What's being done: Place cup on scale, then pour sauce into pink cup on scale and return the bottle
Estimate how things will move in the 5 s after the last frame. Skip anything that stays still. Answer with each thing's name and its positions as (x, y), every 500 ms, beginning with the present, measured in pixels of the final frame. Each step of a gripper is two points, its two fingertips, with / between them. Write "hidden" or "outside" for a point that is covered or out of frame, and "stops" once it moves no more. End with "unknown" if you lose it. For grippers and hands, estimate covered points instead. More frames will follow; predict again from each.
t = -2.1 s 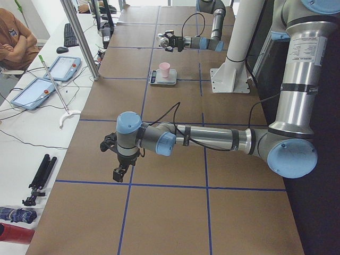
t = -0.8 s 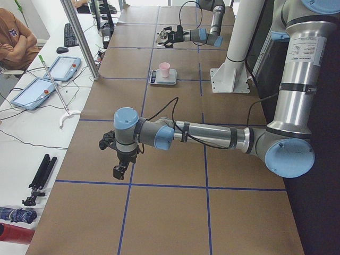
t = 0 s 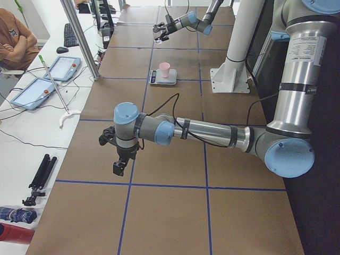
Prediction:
clear glass sauce bottle: (157, 33) (158, 32) (158, 31) (159, 31) (161, 33) (161, 35) (162, 37) (163, 38) (164, 39) stops
robot's right gripper: (157, 42)/(155, 35) (158, 39)/(157, 33) (158, 37)/(157, 32) (159, 36)/(159, 32) (160, 38)/(160, 33) (161, 40)/(161, 36) (162, 43)/(163, 39) (163, 44)/(163, 40) (163, 45)/(163, 41) (164, 45)/(164, 39) (164, 44)/(165, 38)

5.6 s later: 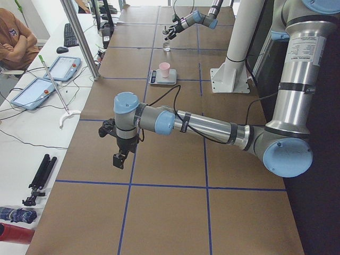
robot's left gripper: (121, 167)/(133, 153) (121, 167)/(132, 153) (120, 166)/(131, 151) (120, 164)/(132, 150) (120, 162)/(131, 148) (120, 159)/(131, 145) (121, 161)/(133, 147) (124, 172)/(136, 157) (134, 197)/(146, 180) (133, 198)/(144, 180) (133, 196)/(143, 178)
robot's right gripper: (167, 41)/(167, 35) (171, 40)/(170, 34) (175, 34)/(175, 29) (177, 24)/(176, 19) (173, 12)/(172, 7) (170, 8)/(169, 5) (167, 5)/(167, 2) outside (172, 0)/outside stops

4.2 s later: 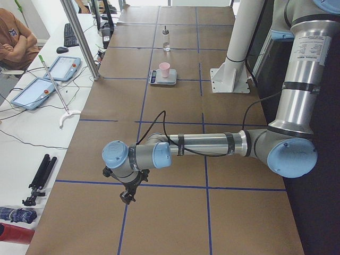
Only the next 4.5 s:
robot's left gripper: (134, 199)/(146, 181) (133, 199)/(144, 180) (132, 194)/(142, 175) (130, 191)/(139, 173) (132, 192)/(141, 173) (134, 191)/(139, 172) stops

